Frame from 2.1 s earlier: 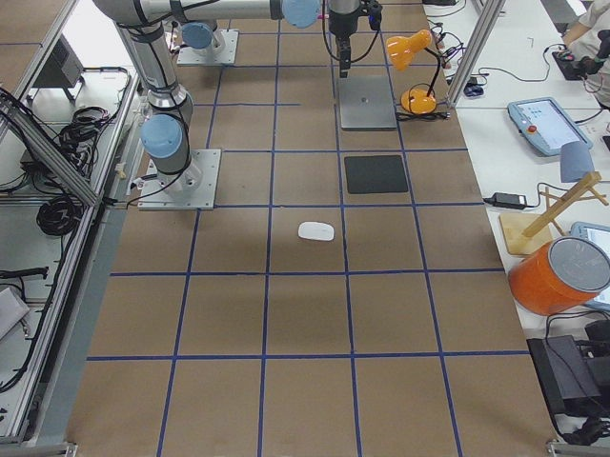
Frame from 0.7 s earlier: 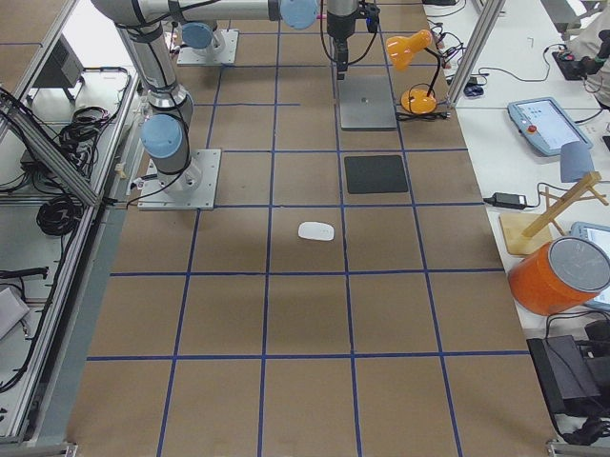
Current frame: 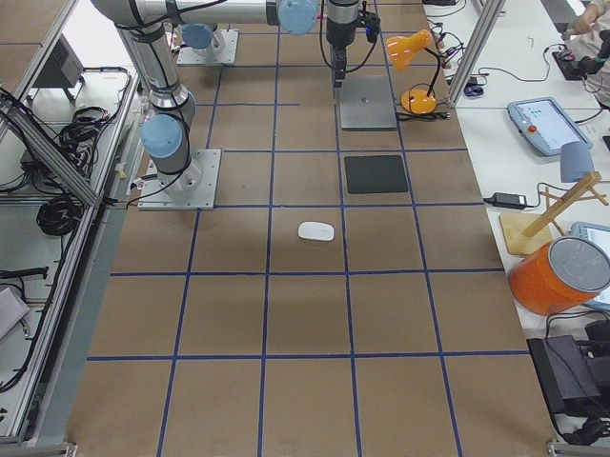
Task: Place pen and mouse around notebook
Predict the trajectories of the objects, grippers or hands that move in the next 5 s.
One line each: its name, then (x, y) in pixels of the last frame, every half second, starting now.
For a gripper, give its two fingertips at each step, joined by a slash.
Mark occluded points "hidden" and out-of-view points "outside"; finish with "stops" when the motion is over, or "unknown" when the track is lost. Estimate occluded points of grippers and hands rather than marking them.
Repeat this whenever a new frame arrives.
white computer mouse: (316, 231) (316, 231) (316, 231) (316, 231) (316, 232) (316, 232) (316, 233) (328, 214) (343, 196) (359, 181) (373, 167)
robot's left gripper: outside outside outside outside outside outside/(314, 8) (315, 8)/(315, 16) (317, 12)/(316, 20) (317, 15)/(316, 21) (316, 17)/(316, 19) (319, 11)/(319, 13)
robot's right gripper: (336, 68)/(338, 88) (331, 114)/(333, 138) (323, 176)/(323, 200) (317, 204)/(315, 229) (317, 214)/(316, 238) (314, 220)/(314, 243) (311, 227)/(311, 243) (320, 212)/(321, 227) (352, 169)/(357, 183) (368, 160)/(372, 172) (367, 161)/(371, 174)

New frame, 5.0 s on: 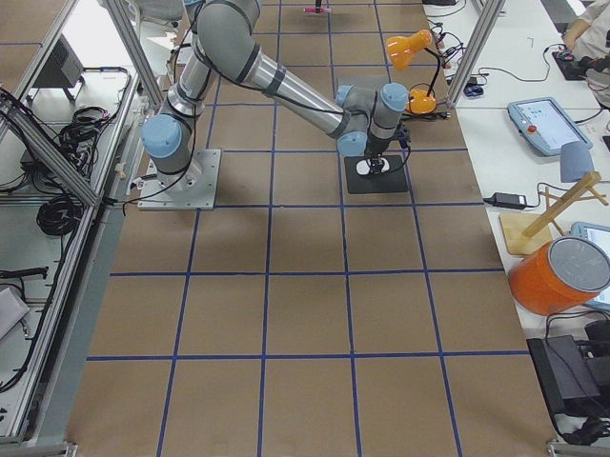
pink pen: (317, 10) (328, 12) (336, 13) hidden hidden (331, 73) (326, 81) (318, 93) (316, 97) (313, 101) (313, 102)
robot's left gripper: (318, 12)/(318, 14) (330, 6)/(330, 8) (338, 17)/(339, 19) (342, 35)/(345, 37) (340, 51)/(344, 53) (335, 68)/(338, 69) (325, 83)/(329, 83) (318, 94)/(322, 94) (315, 98)/(319, 99) (313, 100)/(317, 101) (311, 102)/(316, 103)
robot's right gripper: (367, 161)/(371, 174) (367, 160)/(371, 175) (372, 139)/(377, 159) (350, 93)/(355, 113) (328, 61)/(330, 80) (330, 61)/(331, 80) (337, 74)/(338, 94) stops

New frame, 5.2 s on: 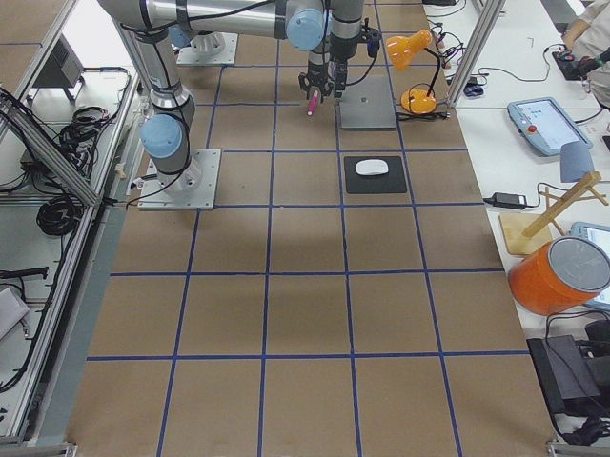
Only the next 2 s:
robot's left gripper: (310, 98)/(322, 101) (321, 75)/(337, 84) (333, 41)/(341, 53) (328, 3)/(333, 15) outside

